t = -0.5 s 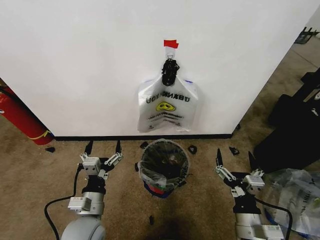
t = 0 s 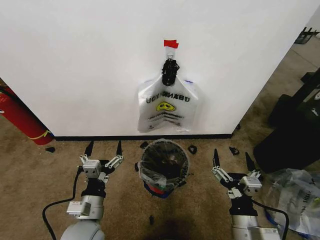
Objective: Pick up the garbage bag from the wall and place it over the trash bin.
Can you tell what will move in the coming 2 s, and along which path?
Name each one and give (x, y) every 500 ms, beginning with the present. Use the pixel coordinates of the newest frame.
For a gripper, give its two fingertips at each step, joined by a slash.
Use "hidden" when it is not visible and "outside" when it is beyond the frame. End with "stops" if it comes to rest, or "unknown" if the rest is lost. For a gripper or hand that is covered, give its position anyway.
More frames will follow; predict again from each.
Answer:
robot's left gripper: (94, 141)/(119, 141) (97, 141)/(122, 141) (98, 142)/(122, 142) (101, 143)/(125, 143) (100, 150)/(124, 150)
robot's right gripper: (244, 153)/(217, 151) (245, 152)/(217, 150) (242, 153)/(215, 152) (238, 151)/(212, 150) (234, 154)/(208, 154)

